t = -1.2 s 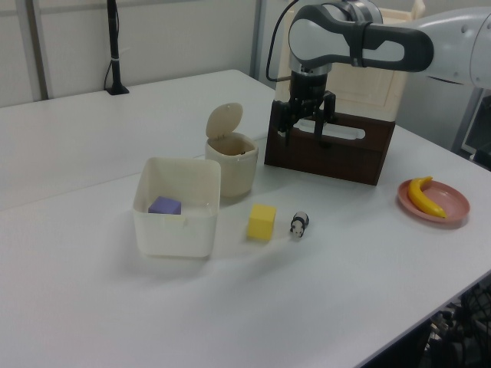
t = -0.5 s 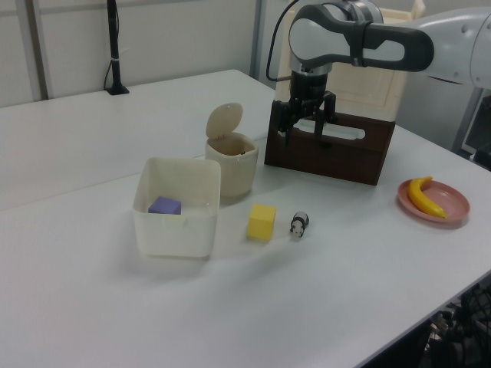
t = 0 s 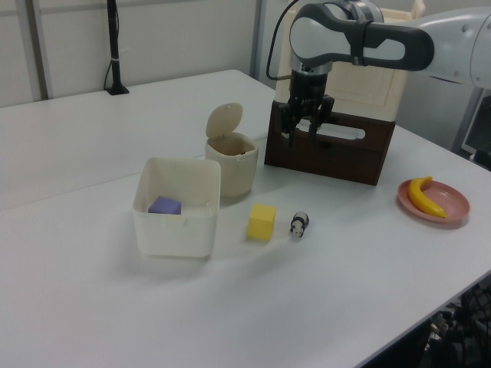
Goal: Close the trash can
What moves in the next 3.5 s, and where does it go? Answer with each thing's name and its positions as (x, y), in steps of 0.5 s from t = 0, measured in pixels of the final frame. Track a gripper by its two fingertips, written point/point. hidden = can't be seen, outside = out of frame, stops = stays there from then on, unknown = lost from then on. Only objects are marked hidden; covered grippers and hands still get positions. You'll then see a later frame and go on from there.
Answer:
beige trash can lid: (224, 120) (224, 120) (224, 120) (224, 120) (225, 124) (230, 142) stops
gripper: (312, 140)/(288, 145) (277, 130)/(276, 130) (238, 99)/(238, 99) (229, 83)/(228, 83) (236, 112)/(235, 112) (245, 145)/(245, 145) (245, 149)/(245, 149) (267, 127)/(259, 129)

